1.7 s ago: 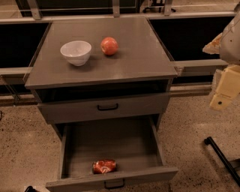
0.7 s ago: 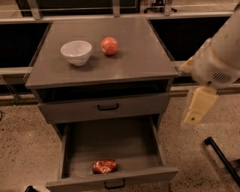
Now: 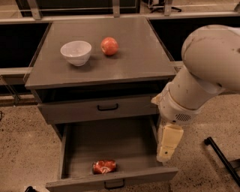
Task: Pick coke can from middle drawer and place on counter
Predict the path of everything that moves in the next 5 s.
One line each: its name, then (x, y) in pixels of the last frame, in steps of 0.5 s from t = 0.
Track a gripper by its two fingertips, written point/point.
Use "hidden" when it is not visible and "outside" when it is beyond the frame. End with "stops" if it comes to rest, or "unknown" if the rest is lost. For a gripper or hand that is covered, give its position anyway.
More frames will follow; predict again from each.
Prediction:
robot gripper with beige fingers: (162, 159)/(151, 101) (150, 156)/(141, 100) (124, 159)/(119, 111) (115, 158)/(113, 112) (115, 157)/(113, 115) (118, 156)/(115, 122) (116, 160)/(111, 134) (113, 164)/(107, 144) (111, 171)/(105, 150) (110, 171)/(104, 155) (108, 172)/(102, 157)

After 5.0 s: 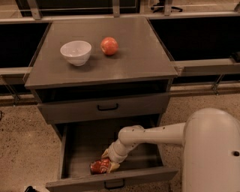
red coke can: (102, 167) (100, 166) (101, 163) (108, 152) (125, 131) (138, 105) (144, 79) (146, 56) (141, 50) (134, 50) (132, 51)
robot gripper with beige fingers: (108, 172)/(102, 157) (106, 172)/(100, 157) (107, 170)/(101, 154) (114, 162)/(109, 143) (129, 142)/(126, 122) (142, 116)/(140, 97) (148, 91)/(147, 72) (149, 68)/(149, 50) (142, 60)/(143, 45) (133, 59)/(136, 45) (130, 59)/(134, 44)

